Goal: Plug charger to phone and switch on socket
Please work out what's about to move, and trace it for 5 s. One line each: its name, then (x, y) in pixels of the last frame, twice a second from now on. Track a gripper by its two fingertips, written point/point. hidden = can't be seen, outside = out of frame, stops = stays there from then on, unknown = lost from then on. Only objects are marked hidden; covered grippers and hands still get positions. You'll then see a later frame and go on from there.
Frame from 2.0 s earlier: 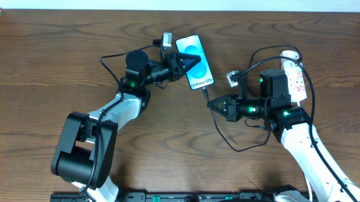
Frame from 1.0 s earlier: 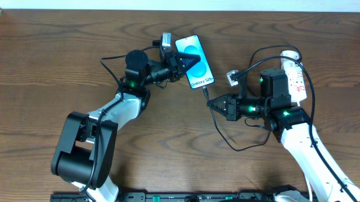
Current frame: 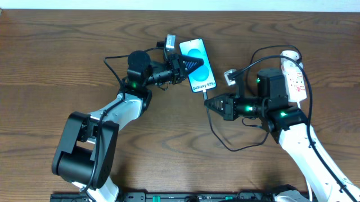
Galaxy smartphone with blue screen: (197, 65) (195, 63) (189, 55) (189, 51) (190, 58) (193, 64) stops
robot's left gripper: (203, 61)/(203, 61) (202, 62)/(202, 61) (194, 50)/(194, 49) (194, 45)/(194, 45) (196, 56)/(196, 55) (200, 61)/(200, 60) (203, 61)/(204, 61) (202, 62)/(202, 61) (200, 61)/(200, 61) stops
robot's right gripper: (205, 103)/(205, 103) (205, 107)/(205, 107) (213, 112)/(213, 112) (213, 113)/(213, 113) (208, 113)/(208, 113) (205, 107)/(205, 107) (206, 106)/(206, 106) stops

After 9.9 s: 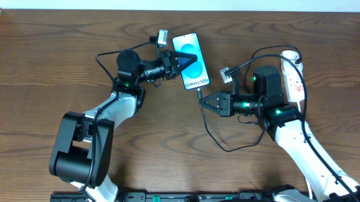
Galaxy smartphone with blue screen: (191, 61) (191, 61) (191, 61) (191, 61) (192, 61) (192, 62) (191, 60) (193, 59) (200, 66) (211, 66) (215, 67)
robot's left gripper: (196, 57)/(196, 57) (196, 57)/(196, 57) (196, 57)/(196, 57) (197, 57)/(197, 57) (198, 57)/(198, 57) (198, 58)/(198, 58) (198, 57)/(198, 56) (202, 59)/(202, 58) (205, 61)/(205, 61) (219, 58)/(219, 58) (219, 74)/(219, 74)
robot's right gripper: (200, 102)/(200, 102) (202, 101)/(202, 101) (201, 102)/(201, 102) (201, 101)/(201, 101) (201, 101)/(201, 101) (201, 99)/(201, 99) (197, 97)/(197, 97) (199, 100)/(200, 99) (250, 94)/(261, 84) (279, 98)/(297, 95) (279, 98)/(297, 97)

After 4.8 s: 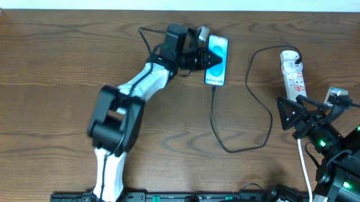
Galaxy smartphone with blue screen: (216, 60) (213, 77) (210, 82) (208, 85) stops
robot's left gripper: (221, 62)/(222, 62) (218, 77)/(219, 77) (214, 83)/(218, 81) (209, 87)/(219, 83) (203, 86)/(215, 85) (198, 85)/(215, 85) (170, 86)/(189, 84) (122, 68)/(147, 64) (70, 94)/(100, 84) (45, 129)/(78, 110) (51, 142)/(83, 123)
robot's right gripper: (279, 98)/(296, 97) (279, 98)/(297, 97) (280, 97)/(299, 97) (280, 97)/(299, 97) (279, 98)/(298, 98) (280, 99)/(300, 103) (280, 100)/(300, 108) (303, 109)/(303, 109) (308, 97)/(308, 97) (315, 77)/(315, 77) (301, 66)/(301, 66)

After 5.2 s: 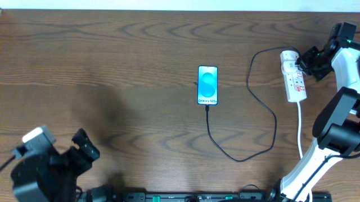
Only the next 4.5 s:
robot's left gripper: (49, 148)/(82, 129) (48, 168)/(84, 151) (58, 181)/(94, 165) (59, 181)/(94, 165) (59, 188)/(94, 174) (60, 190)/(96, 179) (57, 185)/(94, 175) (71, 129)/(102, 121) (83, 119)/(111, 112) (86, 118)/(113, 111)
robot's right gripper: (301, 67)/(301, 67) (305, 71)/(305, 71) (301, 72)/(301, 72) (299, 73)/(299, 73) (331, 61)/(331, 61) outside outside outside outside outside

